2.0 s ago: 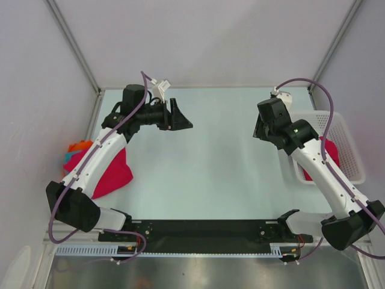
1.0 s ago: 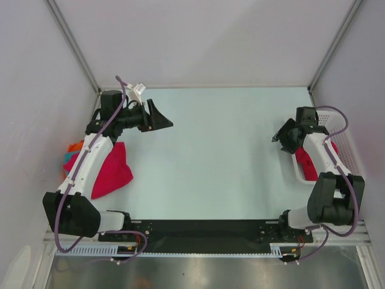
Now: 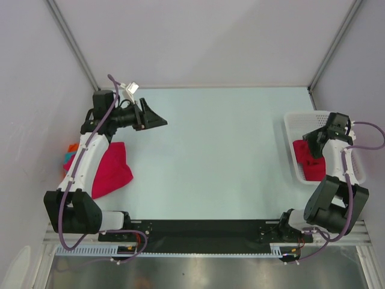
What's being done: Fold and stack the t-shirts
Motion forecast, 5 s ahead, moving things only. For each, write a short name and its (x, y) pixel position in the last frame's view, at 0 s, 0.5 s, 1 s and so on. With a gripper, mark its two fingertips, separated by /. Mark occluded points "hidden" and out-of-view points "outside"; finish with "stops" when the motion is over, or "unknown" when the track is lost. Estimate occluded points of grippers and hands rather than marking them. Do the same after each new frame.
red t-shirt: (318, 160) (318, 160) (315, 158) (298, 147) (294, 146) (297, 149) (282, 151) (230, 150) (215, 143) (211, 120) (170, 149)
white plastic basket: (324, 148) (324, 148) (321, 146) (312, 144) (309, 144) (310, 144) (294, 143) (234, 138) (220, 138) stops
robot's left gripper: (160, 123)/(167, 122) (158, 127)/(164, 125) (159, 128)/(165, 126) (159, 126)/(165, 124) (158, 126)/(164, 124) (158, 126)/(163, 124) (157, 125)/(162, 123) (155, 125)/(160, 122) (154, 126)/(159, 123) stops
robot's right gripper: (306, 141)/(311, 152) (303, 153)/(308, 164) (296, 156)/(296, 156) (283, 110)/(283, 110) (285, 124)/(285, 124) (309, 133)/(309, 133) (283, 148)/(283, 148) (216, 148)/(216, 148) (204, 133)/(204, 133) (203, 79)/(203, 79) (156, 123)/(156, 123)

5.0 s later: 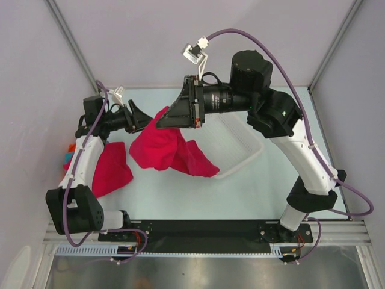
red t-shirt: (170, 149) (168, 170) (171, 153) (176, 141) (174, 159) (174, 167) stops
white plastic basket: (218, 138) (218, 138) (218, 138) (218, 138) (218, 138) (218, 138) (218, 138) (218, 138) (235, 138) (271, 135) (296, 137)
robot's left gripper: (152, 125)/(157, 121) (152, 125)/(157, 121) (150, 124)/(155, 120) (147, 124)/(152, 120) (138, 122)/(144, 116) (136, 123)/(142, 117) (135, 123)/(140, 117) stops
robot's right gripper: (156, 123)/(156, 123) (167, 127)/(167, 127) (158, 112)/(158, 112) (170, 104)/(170, 104) (169, 152)/(169, 152) (174, 155)/(178, 154) (188, 150)/(195, 148) (193, 155)/(200, 153) (197, 152)/(198, 152) (242, 125)/(243, 126) (270, 126)/(271, 127)

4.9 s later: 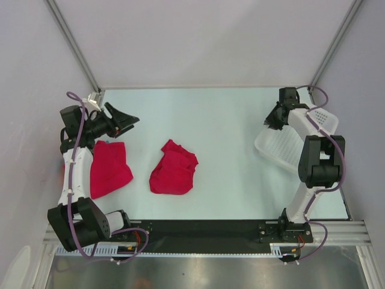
white plastic basket: (297, 137) (295, 136) (288, 136) (282, 136) (281, 136) (284, 134) (290, 130) (296, 126) (297, 125) (297, 125) (300, 127)
robot's left gripper: (133, 125)/(138, 118) (134, 126)/(139, 120) (134, 127)/(139, 121) (136, 131)/(140, 125) stops
robot's right gripper: (267, 126)/(269, 127) (265, 129)/(267, 130) (255, 125)/(258, 126) (242, 147)/(245, 147) (230, 150)/(233, 150) (241, 167)/(243, 167) (272, 166)/(274, 167) (273, 158)/(275, 159) (245, 138)/(246, 139) (231, 129)/(232, 129) (243, 144)/(244, 144)

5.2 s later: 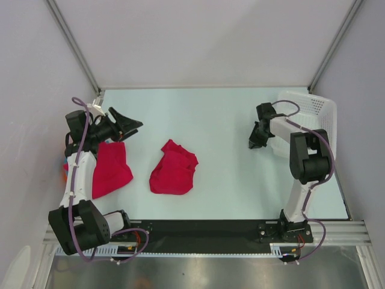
red t-shirt: (174, 169) (174, 169) (174, 169) (174, 169) (173, 169) (172, 170) (171, 172) (173, 170) (185, 163) (215, 146) (215, 150)
white plastic basket: (303, 128) (316, 130) stops
robot's left gripper: (137, 130)/(142, 123) (138, 130)/(142, 123) (150, 135)/(155, 129) (148, 161)/(161, 153) (151, 154)/(161, 146) (140, 140)/(150, 133) (137, 147)/(148, 140) (141, 157)/(151, 149) (143, 157)/(153, 151) (159, 162)/(168, 157) (185, 171)/(196, 170)
robot's right gripper: (251, 147)/(252, 148) (262, 148)/(263, 148) (203, 150)/(206, 150) (194, 173)/(197, 173) (183, 175)/(186, 174) (184, 180)/(187, 180) (171, 187)/(174, 187) (174, 186)/(174, 186) (183, 137)/(183, 137) (237, 98)/(237, 98) (248, 115)/(248, 115)

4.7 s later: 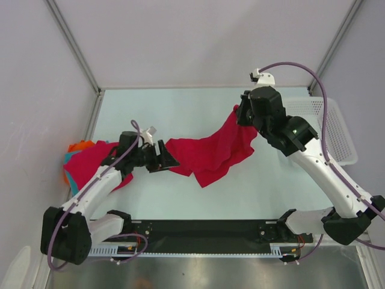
red t-shirt: (214, 150) (216, 150) (218, 150) (221, 152) (224, 152) (218, 144) (211, 137) (207, 136) (200, 143) (193, 150) (190, 154)
robot's left gripper: (169, 167)/(179, 164) (189, 163)/(201, 161) (186, 156)/(199, 155) (183, 168)/(195, 167) (194, 162)/(194, 162) (183, 124)/(183, 124) (147, 108)/(147, 108) (135, 109)/(135, 109) (138, 114)/(138, 114) (125, 117)/(125, 117) (159, 130)/(159, 130)
robot's right gripper: (237, 110)/(237, 110) (255, 115)/(255, 115) (259, 118)/(259, 118) (263, 119)/(263, 119) (266, 119)/(266, 119) (275, 110)/(275, 110) (298, 103)/(298, 103) (298, 104)/(298, 104) (284, 108)/(284, 108) (292, 106)/(292, 106) (236, 133)/(236, 133)

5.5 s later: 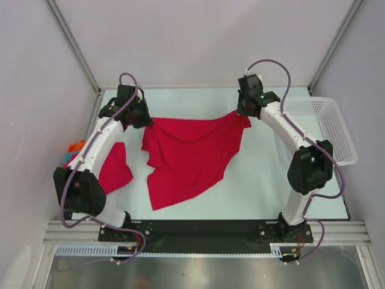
red t-shirt: (191, 154) (190, 142) stops
robot's left gripper: (152, 122)/(152, 122) (143, 135)/(154, 131) (143, 150)/(154, 146) (142, 157)/(153, 152) (134, 151)/(145, 145) (126, 151)/(137, 144) (127, 153)/(138, 146) (125, 153)/(136, 146) (123, 153)/(133, 145) stops
robot's right gripper: (243, 112)/(243, 112) (236, 128)/(241, 128) (187, 167)/(192, 166) (171, 187)/(176, 185) (162, 196)/(168, 194) (167, 193)/(167, 193) (198, 170)/(198, 170) (178, 191)/(185, 188) (161, 198)/(168, 194) (159, 200)/(167, 196) (172, 194)/(172, 194)

